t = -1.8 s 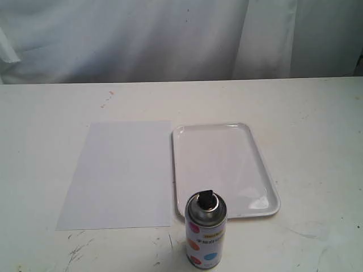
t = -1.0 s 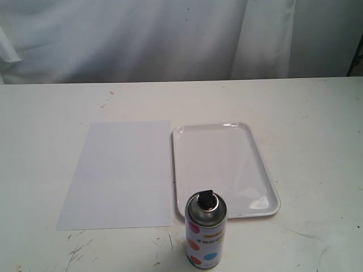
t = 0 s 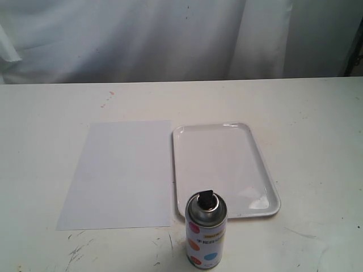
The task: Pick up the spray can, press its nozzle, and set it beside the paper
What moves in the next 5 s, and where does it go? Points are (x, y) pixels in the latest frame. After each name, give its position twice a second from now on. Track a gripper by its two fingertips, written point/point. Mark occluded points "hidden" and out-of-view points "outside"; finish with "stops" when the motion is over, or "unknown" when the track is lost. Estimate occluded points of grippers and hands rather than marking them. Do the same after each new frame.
robot's right gripper: outside outside (323, 120)/(323, 120) (256, 194)/(256, 194) (251, 216)/(251, 216) (237, 252)/(240, 245) (221, 268)/(247, 220) (217, 255)/(243, 212) (204, 260)/(227, 214) (198, 257)/(221, 212) (188, 252)/(212, 207)

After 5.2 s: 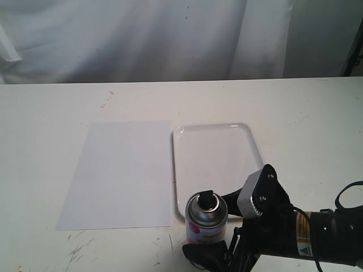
spray can with colorful dots: (206, 231) (206, 231) (206, 228) (204, 212) (197, 186) (183, 161) (164, 142) (164, 137) (168, 132) (170, 135) (170, 139)
robot's right gripper: (186, 251)/(210, 207) (184, 247)/(208, 207) (184, 243)/(205, 210) (184, 228)/(203, 205) (175, 195)/(195, 174) (165, 166)/(182, 137) (149, 149)/(162, 118) (150, 143)/(160, 113) (158, 140)/(170, 111) (156, 146)/(165, 116) (164, 145)/(171, 115)

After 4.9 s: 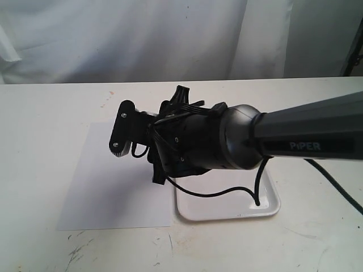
spray can with colorful dots: (170, 139) (170, 139) (170, 139) hidden hidden hidden hidden (177, 157) (183, 157) stops
robot's left gripper: outside outside outside (65, 117)/(65, 117) (93, 130)/(93, 130) (115, 136)/(115, 136) (118, 143)/(118, 143) (126, 147)/(126, 147) (127, 149)/(127, 149) (133, 152)/(133, 152) (137, 152)/(137, 152)
robot's right gripper: (162, 146)/(170, 116) (164, 146)/(171, 115) (163, 153)/(168, 123) (163, 157)/(167, 126) (163, 161)/(167, 131) (165, 160)/(170, 131) (171, 168)/(174, 138) (171, 171)/(174, 141) (181, 168)/(185, 139) (181, 173)/(184, 144) (175, 170)/(179, 141)

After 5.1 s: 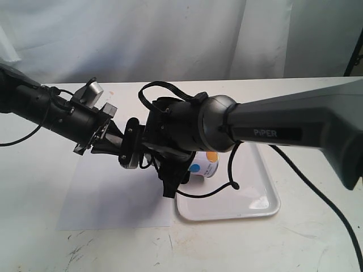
spray can with colorful dots: (183, 156) (183, 156) (182, 152) (183, 140) (184, 112) (231, 92) (263, 81) (256, 92) (239, 113) (235, 121) (231, 129)
robot's left gripper: (137, 152)/(137, 152) (137, 153)/(137, 153) (128, 143)/(128, 143) (92, 104)/(92, 104) (30, 96)/(30, 96) outside outside outside outside outside outside
robot's right gripper: (175, 171)/(179, 141) (175, 172)/(179, 143) (175, 172)/(179, 142) (173, 154)/(189, 126) (167, 123)/(194, 104) (210, 98)/(243, 87) (236, 83)/(270, 73) (227, 102)/(256, 92) (220, 118)/(245, 109) (207, 127)/(230, 118) (212, 137)/(235, 128)

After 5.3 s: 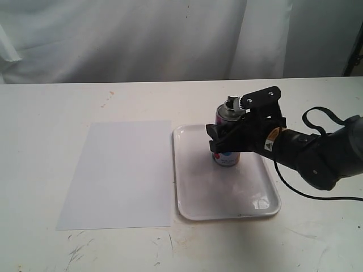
robot's right gripper: (208, 131)/(235, 121) (214, 71)/(247, 61) (264, 23)/(274, 22) (312, 2)/(312, 2) (295, 21)/(295, 21) (293, 37)/(293, 37) (293, 42)/(293, 42) (294, 48)/(294, 48) outside outside outside

